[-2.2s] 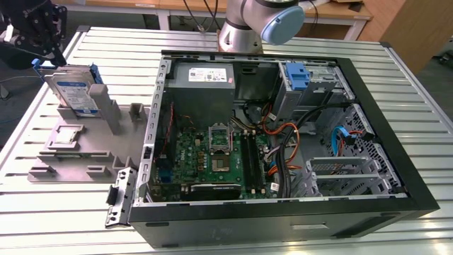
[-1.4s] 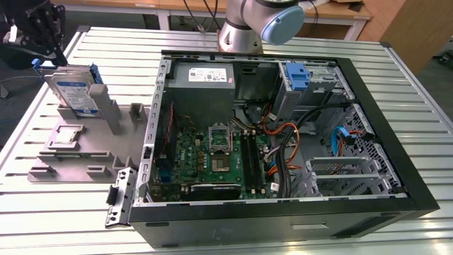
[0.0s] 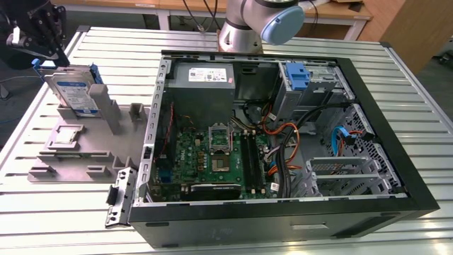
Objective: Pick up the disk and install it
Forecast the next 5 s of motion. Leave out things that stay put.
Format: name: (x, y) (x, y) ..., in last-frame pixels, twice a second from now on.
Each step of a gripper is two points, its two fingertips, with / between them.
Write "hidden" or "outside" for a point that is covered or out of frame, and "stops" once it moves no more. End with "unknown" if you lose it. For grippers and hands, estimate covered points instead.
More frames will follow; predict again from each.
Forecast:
gripper: (67, 71)/(67, 71) (67, 69)/(67, 69) (67, 69)/(67, 70) (67, 70)/(67, 70) (67, 70)/(67, 70) (69, 67)/(65, 73) (71, 63)/(62, 76) (72, 61)/(61, 77) (73, 64)/(62, 80) (75, 67)/(64, 84) (77, 71)/(66, 87)

